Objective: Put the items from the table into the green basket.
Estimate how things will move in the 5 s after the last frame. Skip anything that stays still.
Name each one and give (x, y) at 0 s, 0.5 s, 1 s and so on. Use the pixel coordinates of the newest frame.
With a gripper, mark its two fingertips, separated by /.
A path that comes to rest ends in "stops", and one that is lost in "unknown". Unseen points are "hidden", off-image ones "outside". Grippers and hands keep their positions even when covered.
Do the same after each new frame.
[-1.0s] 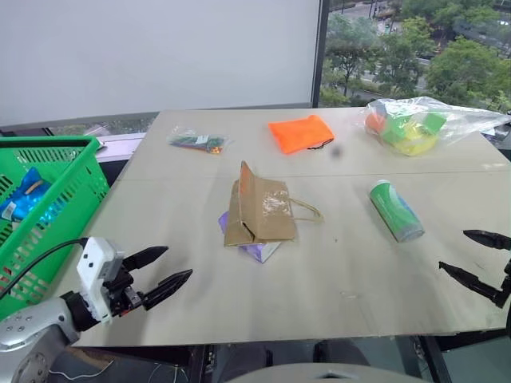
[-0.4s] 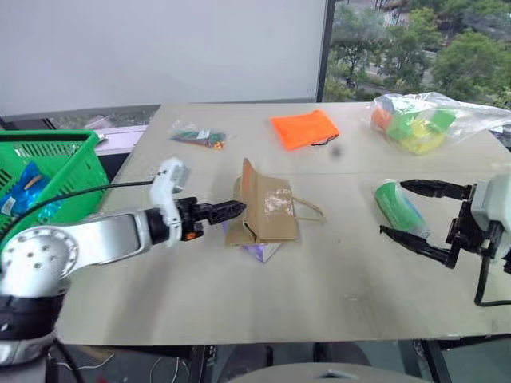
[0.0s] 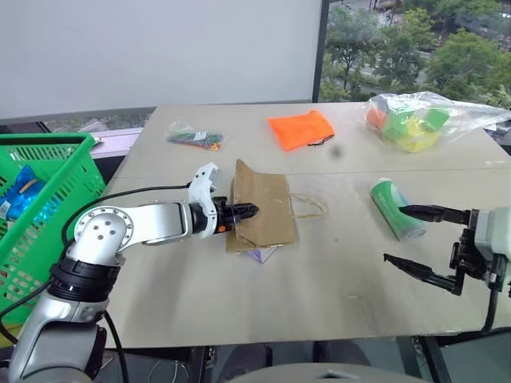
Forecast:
brown paper bag: (260, 209) (148, 171) (150, 207) (141, 212) (139, 214) (148, 207) (179, 190) (179, 190) (133, 215) (121, 223) (141, 211)
purple tissue pack: (255, 227) (256, 227) (256, 227) (248, 229) (250, 227) (157, 139) (5, 139) hidden hidden hidden hidden
green cylindrical can: (398, 210) (400, 211) (401, 211) (390, 207) (389, 207) (398, 210) (417, 226) (415, 227) (385, 205) (374, 202) (386, 208)
left gripper: (259, 209)/(254, 207) (141, 189)/(138, 176) (161, 168)/(153, 167) (248, 205)/(242, 203) (244, 218)/(239, 214) (149, 140)/(145, 138) outside (113, 104)/(73, 102) (300, 194)/(279, 173) (303, 218)/(286, 188) (301, 213)/(280, 190)
right gripper: (383, 255)/(398, 208) (375, 253)/(390, 206) (377, 259)/(391, 213) (379, 267)/(393, 219) (377, 267)/(390, 218) (340, 236)/(351, 185) (329, 225)/(338, 172) (332, 225)/(345, 176) (387, 227)/(414, 195) (370, 215)/(395, 199) (379, 203)/(398, 193)

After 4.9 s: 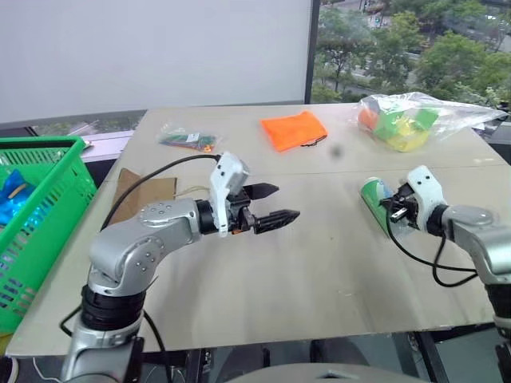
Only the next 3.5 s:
brown paper bag: (141, 211) (141, 211) (143, 209) (145, 208) (149, 207) (149, 207) (170, 195) (176, 191)
green cylindrical can: (386, 207) (383, 209) (389, 207) (337, 191) (301, 201) (179, 154) hidden hidden
left gripper: (300, 212)/(279, 188) (303, 215)/(282, 202) (299, 236)/(279, 210) (306, 208)/(291, 201) (308, 189)/(290, 187) (196, 143)/(168, 138) outside (140, 106)/(97, 95)
right gripper: (380, 203)/(398, 192) (376, 207)/(398, 195) (380, 219)/(400, 200) (327, 211)/(351, 192) (292, 225)/(318, 201) (294, 221)/(306, 180) (286, 206)/(293, 153) (308, 201)/(323, 159)

